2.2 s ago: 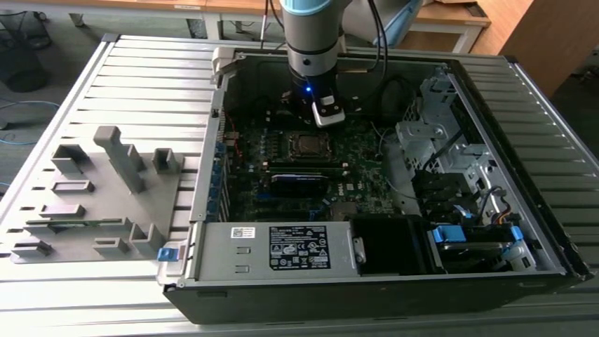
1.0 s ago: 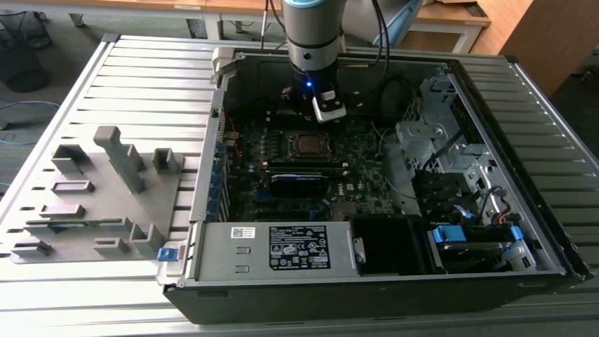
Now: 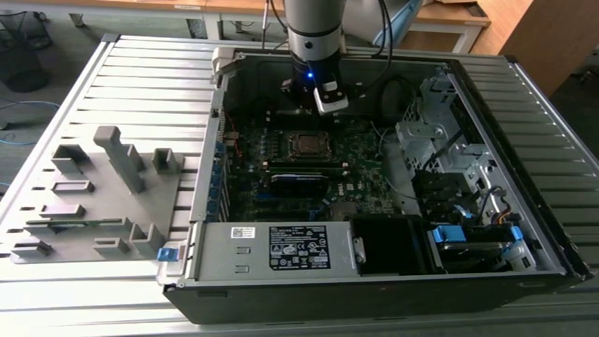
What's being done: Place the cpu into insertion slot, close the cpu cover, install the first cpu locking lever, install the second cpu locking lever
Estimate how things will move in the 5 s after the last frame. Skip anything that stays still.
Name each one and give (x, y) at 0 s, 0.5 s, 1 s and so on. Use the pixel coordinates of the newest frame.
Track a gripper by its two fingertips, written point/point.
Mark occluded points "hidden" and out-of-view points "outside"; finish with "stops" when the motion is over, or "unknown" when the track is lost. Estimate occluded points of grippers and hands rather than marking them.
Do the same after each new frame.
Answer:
gripper: (318, 122)/(318, 122) (318, 122)/(318, 122) (316, 122)/(316, 122) (315, 122)/(315, 122) (315, 123)/(315, 123) (315, 130)/(315, 130) (314, 132)/(314, 132) stops

